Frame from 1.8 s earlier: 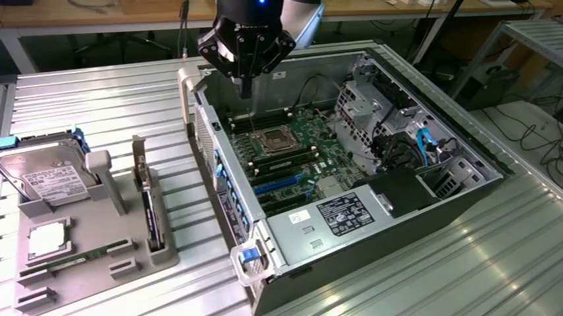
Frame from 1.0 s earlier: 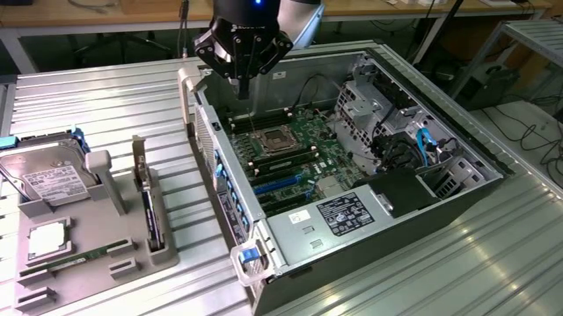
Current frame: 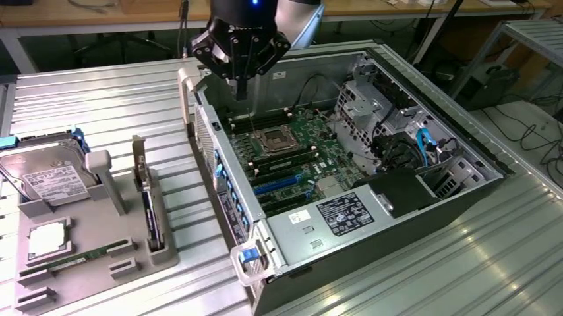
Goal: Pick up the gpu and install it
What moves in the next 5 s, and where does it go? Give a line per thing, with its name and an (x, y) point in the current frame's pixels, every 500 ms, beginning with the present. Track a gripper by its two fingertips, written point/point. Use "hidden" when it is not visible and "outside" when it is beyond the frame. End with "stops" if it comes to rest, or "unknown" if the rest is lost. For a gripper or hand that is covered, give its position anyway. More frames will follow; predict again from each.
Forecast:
gripper: (240, 96)/(240, 96) (239, 97)/(239, 97) (237, 97)/(237, 97) (237, 98)/(236, 98) (236, 98)/(235, 98) (234, 98)/(234, 98) (233, 98)/(233, 99) (231, 99)/(231, 99) (230, 100)/(230, 100) stops

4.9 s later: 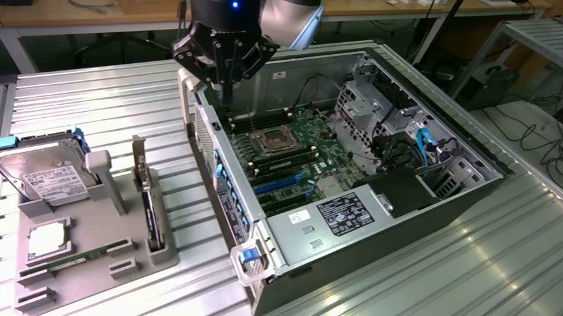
gripper: (227, 101)/(226, 101) (225, 101)/(225, 101) (223, 102)/(222, 102) (220, 103)/(220, 103) (217, 105)/(216, 105) (213, 106)/(213, 106) (210, 107)/(209, 107) (206, 109)/(206, 109) (204, 112)/(203, 112) (201, 114)/(201, 114) (200, 118)/(199, 119)

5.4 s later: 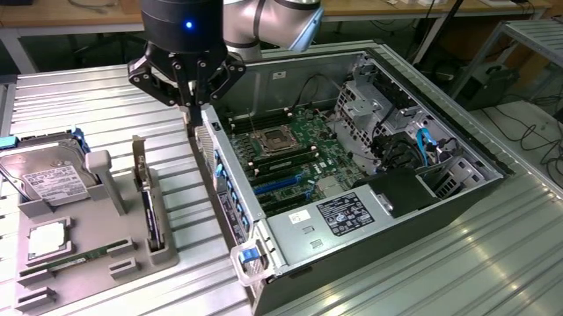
gripper: (197, 122)/(196, 122) (190, 127)/(190, 127) (185, 130)/(185, 130) (179, 135)/(178, 135) (172, 137)/(172, 138) (163, 139)/(162, 140) (154, 141)/(153, 141) (152, 141)/(151, 141) (143, 142)/(143, 142) (137, 143)/(136, 143) (133, 142)/(133, 142)

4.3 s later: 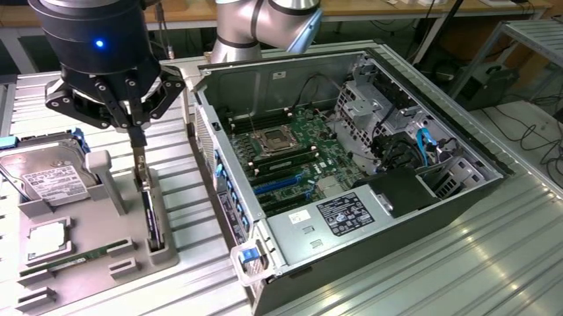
gripper: (139, 143)/(139, 143) (134, 142)/(134, 143) (132, 140)/(132, 140) (131, 138)/(131, 138) (131, 138)/(131, 138) (131, 138)/(131, 138) (138, 137)/(124, 140) (148, 134)/(113, 141) (152, 134)/(109, 144) (153, 140)/(110, 150) (154, 145)/(112, 155)

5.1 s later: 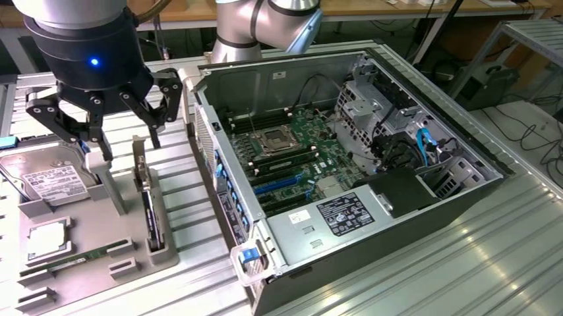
gripper: (154, 145)/(112, 155) (155, 145)/(112, 156) (155, 148)/(113, 159) (156, 152)/(114, 163) (156, 154)/(114, 165) (156, 157)/(114, 167) (157, 159)/(115, 170) (157, 162)/(116, 172) (159, 168)/(118, 178) (159, 173)/(119, 183) (159, 177)/(120, 187)

